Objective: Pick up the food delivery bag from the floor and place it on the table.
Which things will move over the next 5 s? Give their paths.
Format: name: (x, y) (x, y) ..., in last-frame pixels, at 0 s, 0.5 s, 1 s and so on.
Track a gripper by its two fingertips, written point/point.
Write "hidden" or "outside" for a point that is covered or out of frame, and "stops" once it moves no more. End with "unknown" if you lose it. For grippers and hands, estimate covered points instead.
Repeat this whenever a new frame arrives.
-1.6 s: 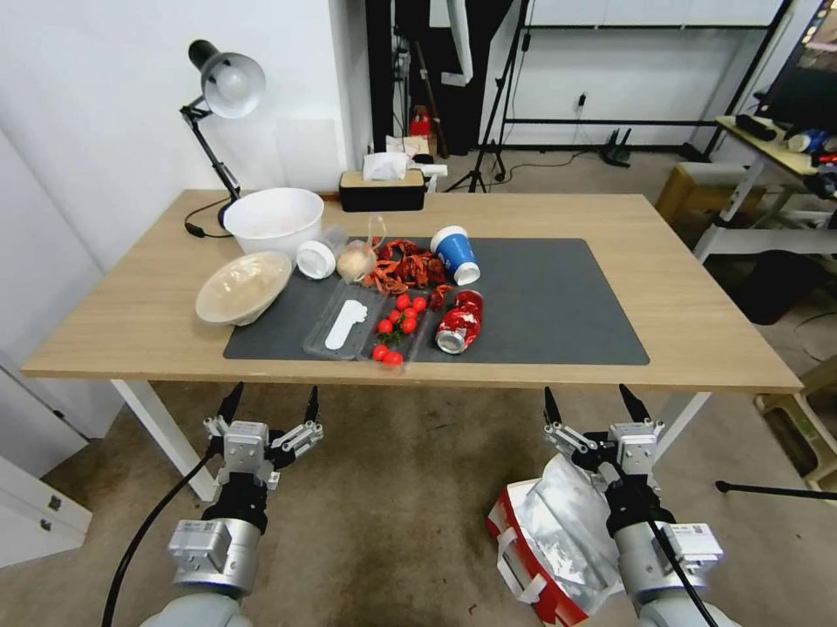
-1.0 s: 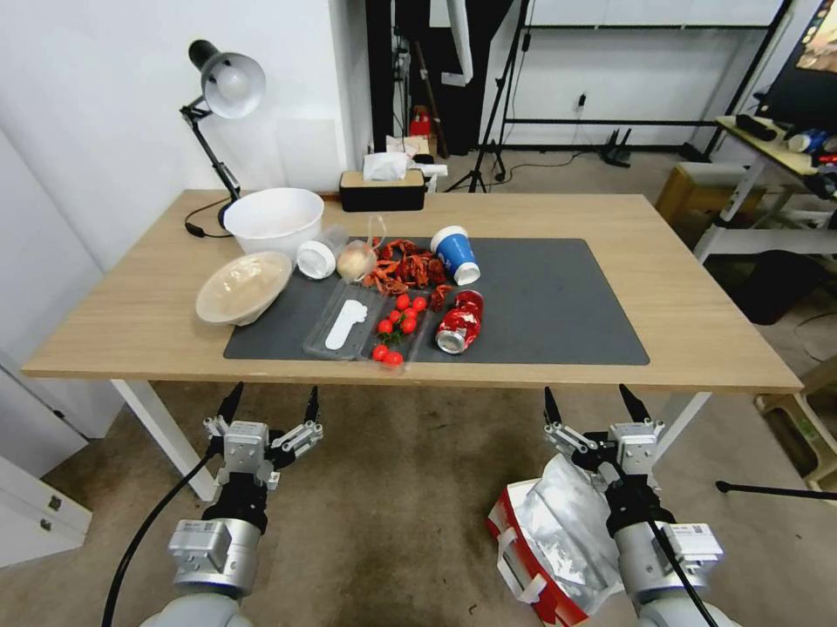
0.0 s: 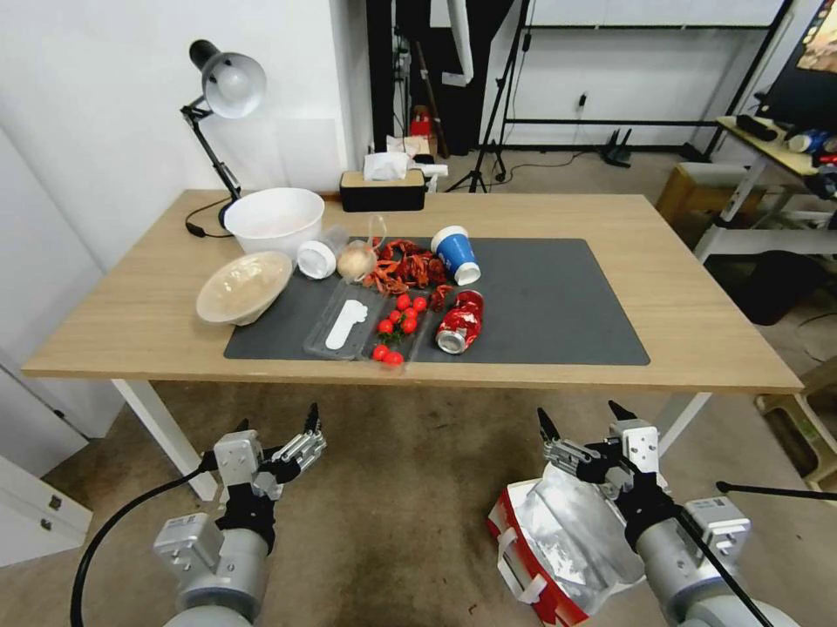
red and white food delivery bag: (561, 541) (563, 539) (565, 538) (566, 537) (568, 535) (570, 533) (573, 529) (576, 527) (580, 524) (585, 520) (591, 517)

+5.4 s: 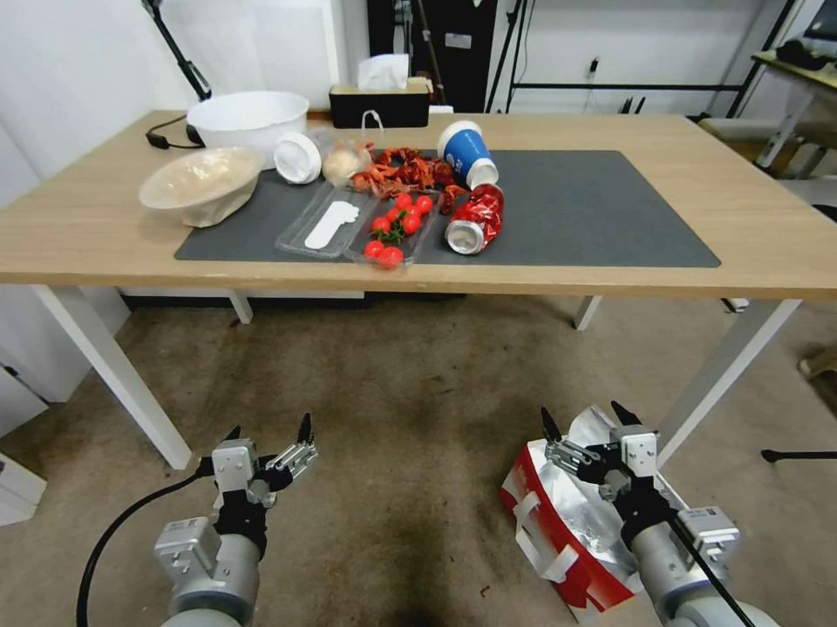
red and white food delivery bag: (595, 515) (600, 511) (605, 507) (610, 503) (615, 499) (620, 496) (624, 493) stops
robot's left gripper: (242, 427)/(309, 414) (243, 427)/(310, 414) (241, 428)/(308, 415) (241, 428)/(308, 415) (241, 427)/(308, 414) (243, 429)/(310, 416) (243, 429)/(310, 416) (244, 429)/(310, 416) (240, 424)/(306, 410) (243, 406)/(312, 400) (249, 403)/(320, 401)
robot's right gripper: (612, 403)/(544, 410) (612, 404)/(545, 411) (612, 405)/(544, 412) (614, 404)/(546, 411) (614, 403)/(546, 410) (615, 405)/(546, 412) (615, 404)/(547, 411) (614, 406)/(546, 413) (612, 409)/(545, 415) (636, 376)/(570, 396) (701, 384)/(642, 407)

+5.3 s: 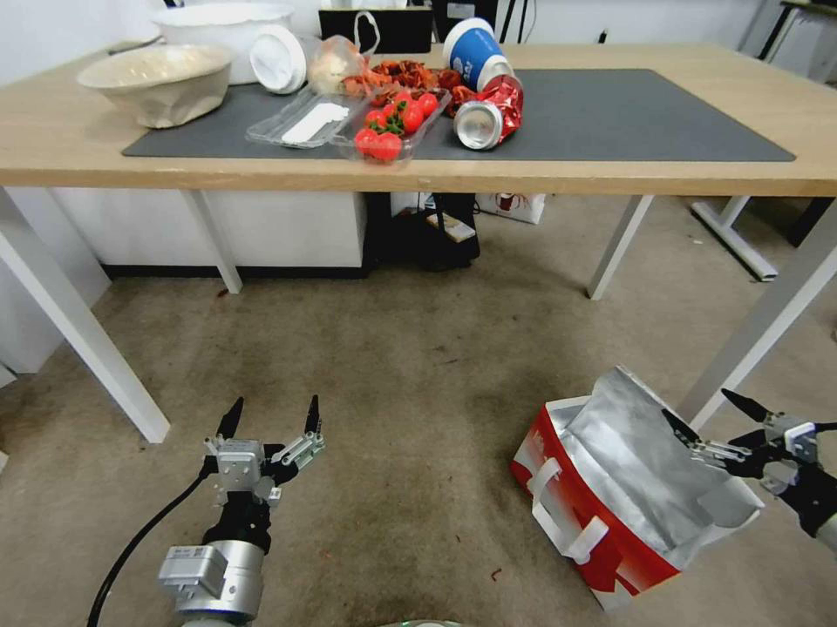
red and white food delivery bag: (628, 490) (628, 490) (628, 490) (628, 490) (628, 490) (623, 487) (618, 482) (647, 501) (683, 522) (688, 528) (679, 532)
robot's left gripper: (246, 399)/(317, 397) (249, 403)/(319, 401) (249, 409)/(319, 407) (245, 411)/(315, 408) (244, 411)/(313, 408) (239, 410)/(308, 404) (240, 410)/(309, 403) (233, 408)/(302, 401) (229, 405)/(298, 395) (223, 400)/(292, 390) (222, 397)/(291, 387)
robot's right gripper: (722, 392)/(665, 412) (735, 412)/(685, 436) (716, 430)/(673, 459) (714, 427)/(672, 455) (699, 438)/(673, 456) (682, 450)/(680, 451) (662, 436)/(661, 436) (666, 442)/(666, 442) (699, 448)/(699, 449) (699, 444)/(700, 444) (689, 450)/(689, 450)

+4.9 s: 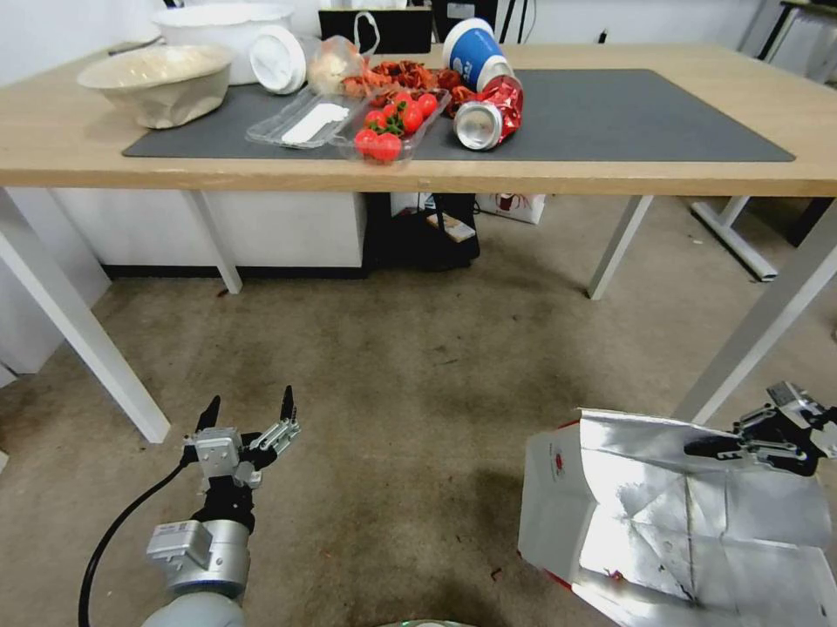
red and white food delivery bag: (680, 530) (674, 536) (660, 540) (647, 547) (641, 551) (637, 551) stops
robot's right gripper: (690, 450)/(690, 451) (683, 452)/(683, 453) (672, 461)/(672, 461) (660, 468)/(660, 468) (655, 472)/(655, 472) stops

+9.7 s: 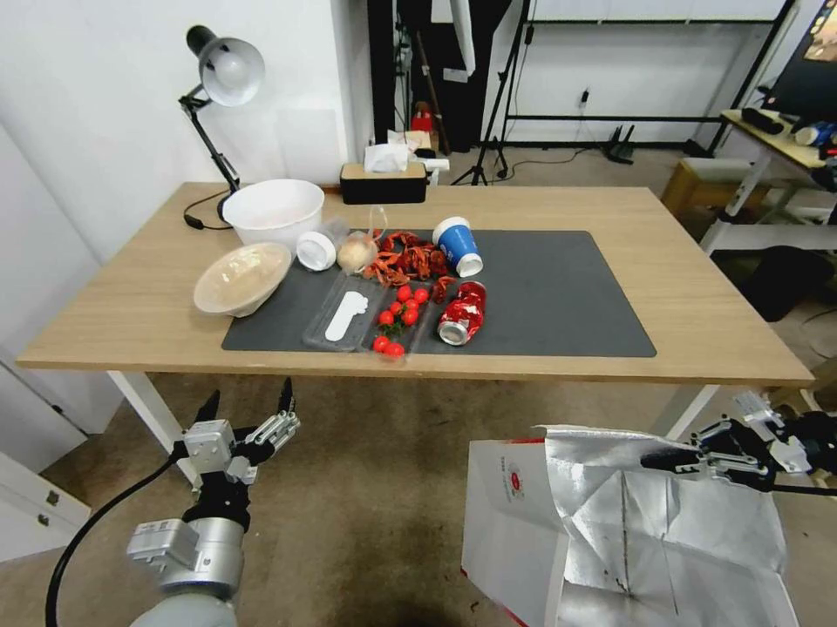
red and white food delivery bag: (628, 543) (626, 543) (628, 525) (611, 460) (595, 374) (601, 287) (623, 208) (626, 183) (615, 196) (618, 214) (620, 223)
robot's left gripper: (222, 390)/(290, 379) (219, 389)/(288, 377) (217, 389)/(286, 377) (207, 390)/(278, 375) (200, 393)/(273, 378) stops
robot's right gripper: (647, 463)/(647, 463) (646, 463)/(646, 463) (655, 437)/(655, 438) (665, 400)/(665, 400) (685, 314)/(685, 314) (689, 232)/(689, 232) (712, 166)/(713, 166) (709, 168)/(709, 168) (687, 180)/(687, 180) (692, 195)/(692, 195) (692, 207)/(692, 207)

